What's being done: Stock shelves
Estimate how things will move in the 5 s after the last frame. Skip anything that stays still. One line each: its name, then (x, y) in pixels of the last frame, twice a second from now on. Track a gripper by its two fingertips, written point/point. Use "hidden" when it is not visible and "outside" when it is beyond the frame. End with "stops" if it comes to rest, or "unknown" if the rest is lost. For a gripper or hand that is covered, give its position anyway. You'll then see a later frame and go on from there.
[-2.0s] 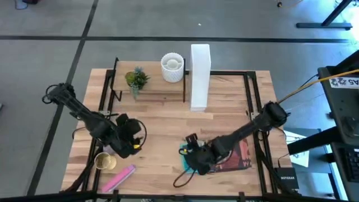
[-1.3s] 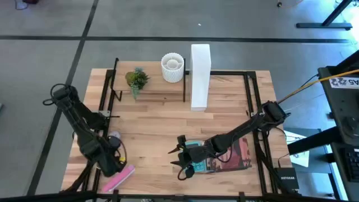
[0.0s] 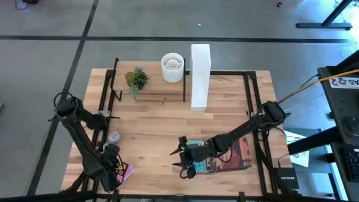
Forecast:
pink pencil case: (118, 178) (120, 185) (124, 188) stops
left gripper: (112, 161)/(105, 164) (124, 153)/(120, 155) (138, 123)/(135, 125) (133, 104)/(130, 105) (129, 100)/(126, 101) (129, 98)/(123, 102) (131, 106)/(124, 112) (133, 116)/(126, 124) (132, 156)/(126, 166) (126, 181)/(116, 188) (118, 192)/(110, 196)

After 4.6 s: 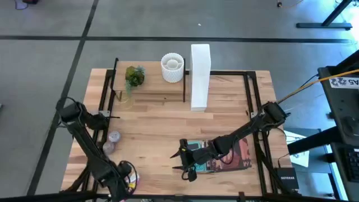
pink pencil case: (125, 188) (125, 188) (129, 186) (134, 185) (138, 184) (141, 185) (144, 185) (142, 183) (139, 180) (136, 177) (142, 174)
left gripper: (125, 185)/(113, 191) (116, 194)/(109, 197) (121, 192)/(115, 195) (126, 191)/(121, 194) (129, 189)/(126, 193) (131, 189)/(128, 192) (134, 188)/(131, 192) (133, 187)/(131, 191) (133, 185)/(131, 189) (132, 184)/(130, 187) (138, 184)/(136, 188)
right gripper: (170, 158)/(172, 168) (167, 158)/(169, 168) (167, 158)/(169, 168) (167, 158)/(169, 168) (164, 160)/(166, 171) (157, 165)/(159, 177) (150, 170)/(153, 184) (149, 168)/(153, 182) (149, 164)/(154, 177) (150, 160)/(155, 172) (154, 159)/(159, 170)

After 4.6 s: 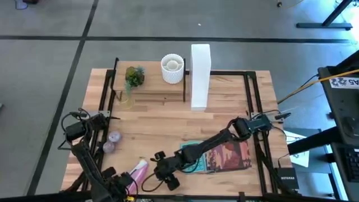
pink pencil case: (136, 176) (143, 174) (151, 172) (157, 174) (162, 180) (158, 174) (157, 170) (160, 154) (162, 130) (162, 128) (162, 125)
left gripper: (132, 183)/(130, 187) (139, 184)/(138, 188) (146, 184)/(146, 189) (152, 188)/(151, 192) (156, 195)/(155, 198) (153, 187)/(152, 190) (151, 182)/(150, 185) (149, 182)/(148, 184) (146, 177)/(145, 179) (149, 163)/(148, 165) (158, 139)/(157, 142)
right gripper: (150, 159)/(155, 171) (155, 159)/(160, 170) (161, 158)/(165, 169) (164, 159)/(168, 170) (166, 162)/(169, 171) (160, 162)/(164, 169) (157, 162)/(162, 167) (159, 148)/(164, 152) (160, 125)/(166, 129) (173, 126)/(178, 132) (203, 138)/(206, 148)

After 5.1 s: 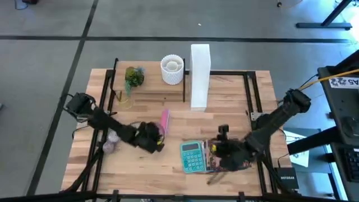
pink pencil case: (164, 123) (165, 115) (169, 108) (177, 104) stops
teal calculator: (192, 157) (192, 157) (192, 157) (192, 157) (192, 157) (192, 157) (192, 157) (189, 155) (183, 150) (177, 146) (178, 146)
left gripper: (162, 135)/(162, 139) (163, 128)/(163, 131) (168, 119)/(168, 122) (175, 114)/(175, 118) (173, 123)/(172, 126) (168, 140)/(168, 143) (167, 160)/(167, 162) (170, 161)/(170, 164) (166, 159)/(166, 162) (163, 156)/(163, 159) (165, 150)/(166, 153)
right gripper: (209, 144)/(211, 153) (210, 146)/(211, 155) (210, 148)/(210, 155) (210, 147)/(209, 155) (208, 146)/(207, 153) (201, 142)/(202, 149) (191, 137)/(195, 144) (189, 140)/(193, 145) (186, 139)/(190, 144) (186, 139)/(190, 144) (189, 140)/(192, 146)

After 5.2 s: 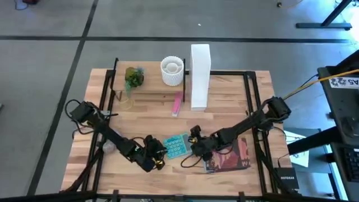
teal calculator: (178, 146) (178, 139) (171, 138) (144, 127) (143, 113) (145, 113) (146, 114) (146, 114) (143, 110) (141, 104) (141, 104)
pink illustrated book: (227, 154) (221, 153) (218, 152) stops
left gripper: (166, 148)/(167, 151) (166, 146)/(167, 150) (159, 150)/(160, 154) (148, 148)/(148, 152) (148, 146)/(148, 150) (147, 147)/(147, 150) (143, 143)/(143, 147) (138, 141)/(139, 145) (136, 143)/(138, 148) (135, 143)/(136, 149) (128, 140)/(125, 146)
right gripper: (188, 140)/(190, 145) (183, 137)/(185, 141) (178, 137)/(180, 140) (151, 129)/(154, 132) (148, 114)/(150, 117) (150, 113)/(152, 116) (152, 111)/(154, 118) (152, 109)/(154, 118) (150, 108)/(152, 117) (155, 116)/(158, 125) (167, 133)/(169, 139)

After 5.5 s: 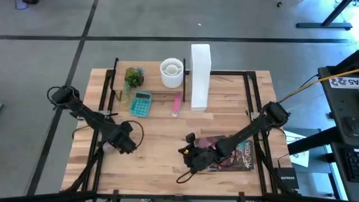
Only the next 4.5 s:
small lilac clip jar: hidden hidden hidden hidden hidden hidden (171, 120) (171, 120) (171, 123) (166, 112)
left gripper: (121, 136)/(113, 143) (119, 134)/(112, 141) (130, 129)/(123, 135) (142, 123)/(136, 130) (154, 121)/(148, 127) (158, 119)/(153, 127) (163, 114)/(162, 122) (163, 117)/(162, 125) (173, 127)/(171, 131) (168, 117)/(170, 120)
right gripper: (178, 150)/(179, 152) (178, 153)/(179, 155) (178, 153)/(179, 155) (178, 153)/(179, 155) (179, 153)/(179, 155) (179, 154)/(179, 156) (179, 154)/(179, 157) (179, 154)/(181, 157) (182, 155)/(183, 158) (182, 157)/(183, 159)

